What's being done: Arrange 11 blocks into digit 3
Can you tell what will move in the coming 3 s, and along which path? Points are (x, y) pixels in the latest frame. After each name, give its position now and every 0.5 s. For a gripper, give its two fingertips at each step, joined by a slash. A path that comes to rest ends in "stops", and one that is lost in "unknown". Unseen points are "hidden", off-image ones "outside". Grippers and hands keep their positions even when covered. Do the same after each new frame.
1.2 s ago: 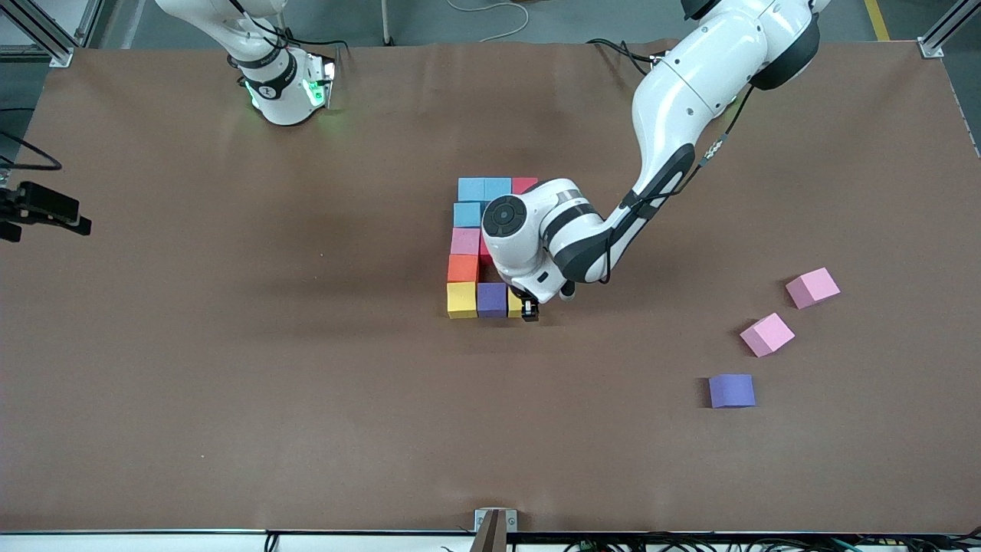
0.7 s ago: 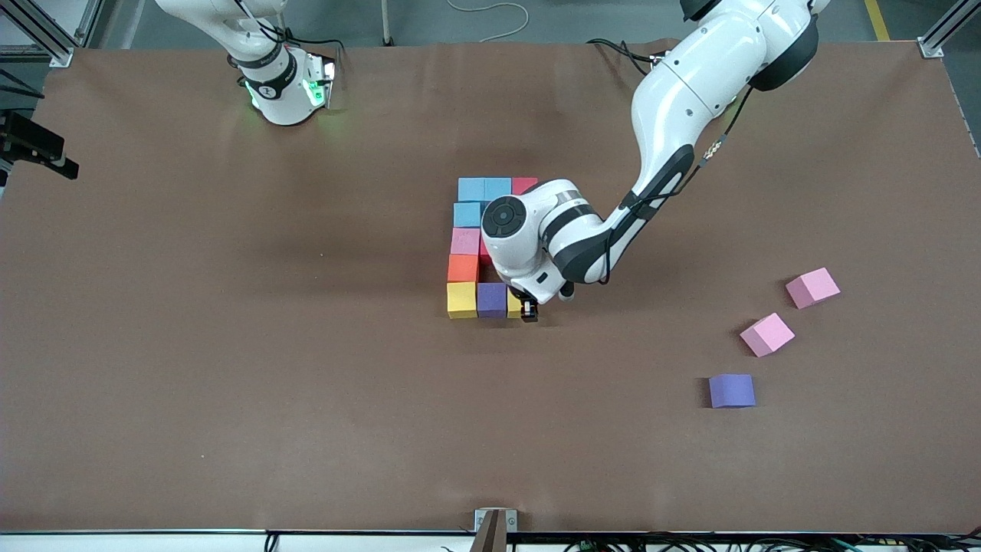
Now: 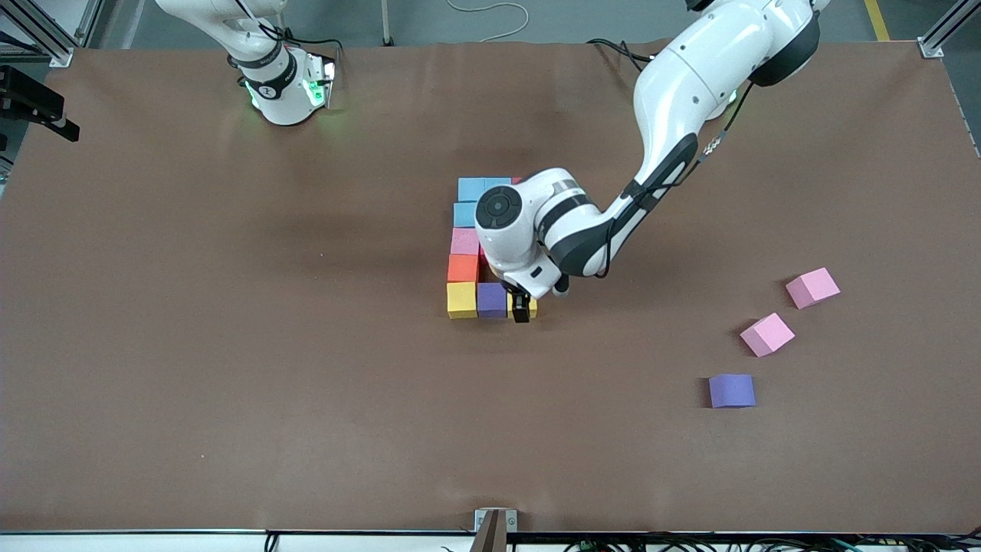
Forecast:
robot's left gripper: (525, 315)/(525, 277) (530, 286)/(542, 243) (642, 277)/(686, 243) (722, 260)/(787, 248) (838, 197)/(912, 190) (851, 154)/(922, 152) (832, 135)/(902, 135)
robot's right gripper: (10, 146)/(78, 137) (24, 156)/(92, 148) stops

